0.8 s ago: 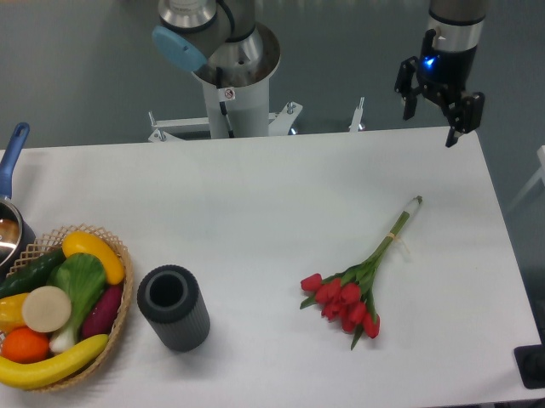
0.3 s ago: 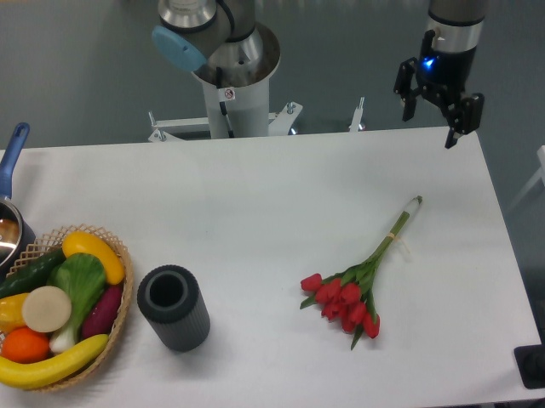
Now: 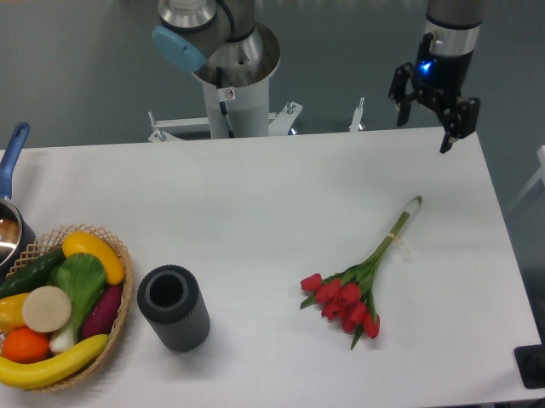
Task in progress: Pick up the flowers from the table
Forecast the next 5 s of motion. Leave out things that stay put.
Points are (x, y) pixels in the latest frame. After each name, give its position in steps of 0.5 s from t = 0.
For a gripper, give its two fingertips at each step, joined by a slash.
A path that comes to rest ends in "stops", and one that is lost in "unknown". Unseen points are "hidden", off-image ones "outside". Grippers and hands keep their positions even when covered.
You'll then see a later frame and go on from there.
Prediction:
red tulip bouquet: (359, 279) (359, 279) (359, 279) (359, 279) (359, 279) (359, 279) (359, 279) (360, 278) (360, 277) (360, 276) (354, 263)
gripper: (444, 149)/(404, 125) (429, 164)/(386, 141) (405, 220)/(361, 197) (392, 248)/(351, 225) (393, 266)/(353, 242) (383, 277)/(344, 254) (380, 283)/(342, 259) (375, 281)/(345, 263) (369, 277)/(355, 269) (370, 276)/(358, 269) (376, 266)/(360, 259)

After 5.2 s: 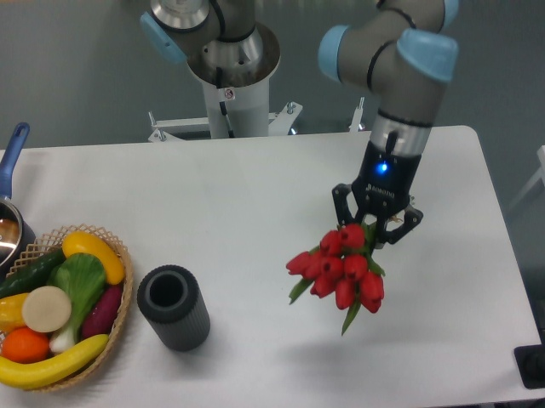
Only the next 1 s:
red tulip bouquet: (351, 257) (345, 224) (362, 198)
gripper: (370, 259)/(352, 252) (357, 237)/(337, 228) (373, 220)/(352, 211)

